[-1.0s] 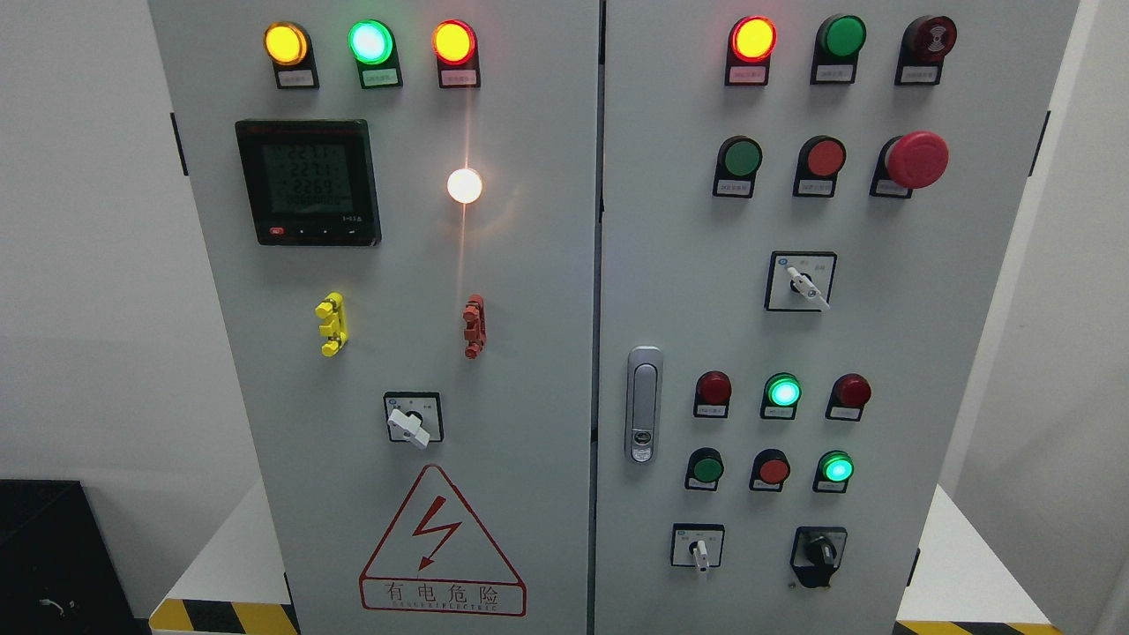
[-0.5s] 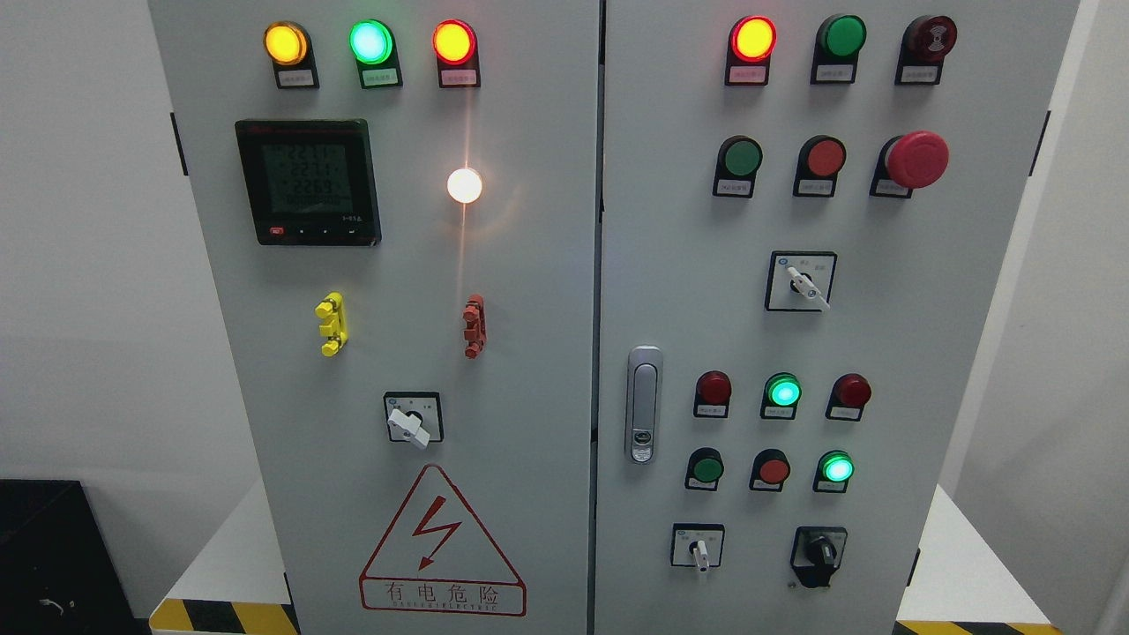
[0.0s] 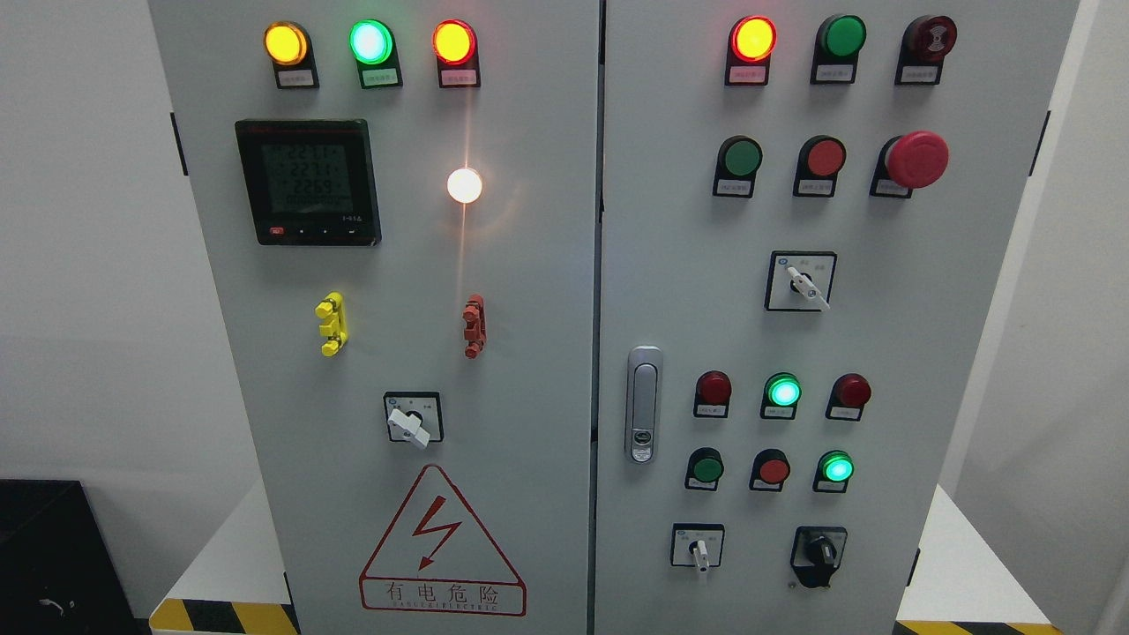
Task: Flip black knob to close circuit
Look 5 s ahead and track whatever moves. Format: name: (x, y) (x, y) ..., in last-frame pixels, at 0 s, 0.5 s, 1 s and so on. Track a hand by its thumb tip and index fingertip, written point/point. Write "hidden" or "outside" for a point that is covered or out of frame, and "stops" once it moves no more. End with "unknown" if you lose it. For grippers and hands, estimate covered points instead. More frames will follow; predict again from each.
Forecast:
right robot hand: outside outside outside outside outside outside outside outside outside (766, 621)/(836, 617) (781, 591)/(851, 591)

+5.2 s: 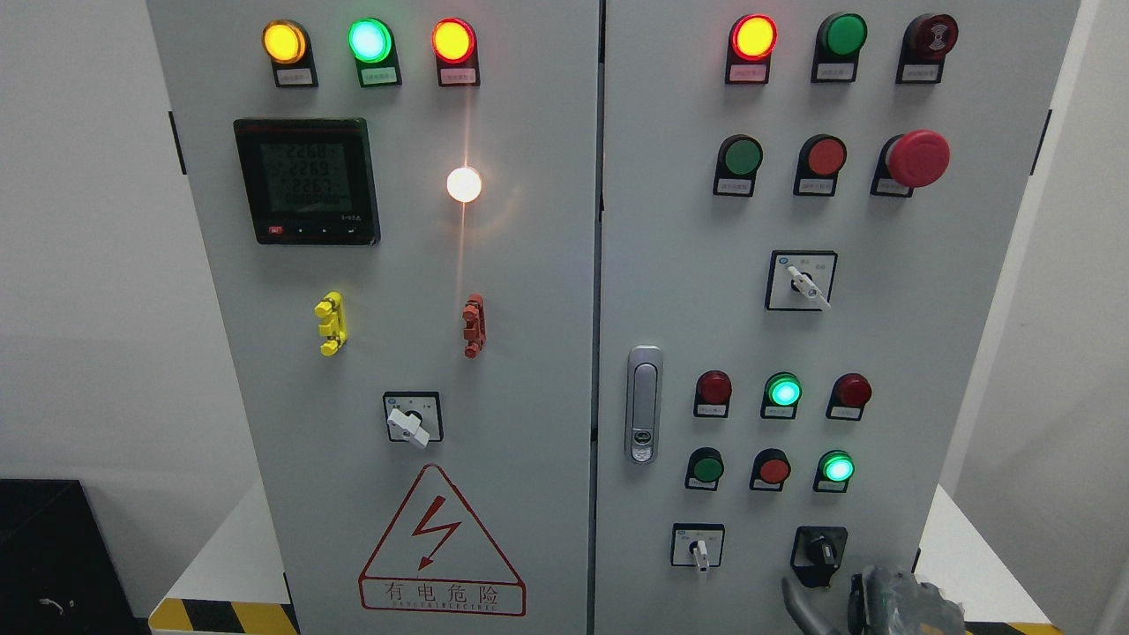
right robot hand: (787, 579)/(857, 580) (792, 577)/(864, 577) (797, 575)/(870, 573) (803, 573)/(877, 570) (816, 575)/(889, 571) (826, 578)/(896, 569) (826, 577)/(898, 568) (824, 575)/(898, 568) (809, 576)/(880, 574) (805, 587)/(870, 591) (804, 600)/(861, 610)

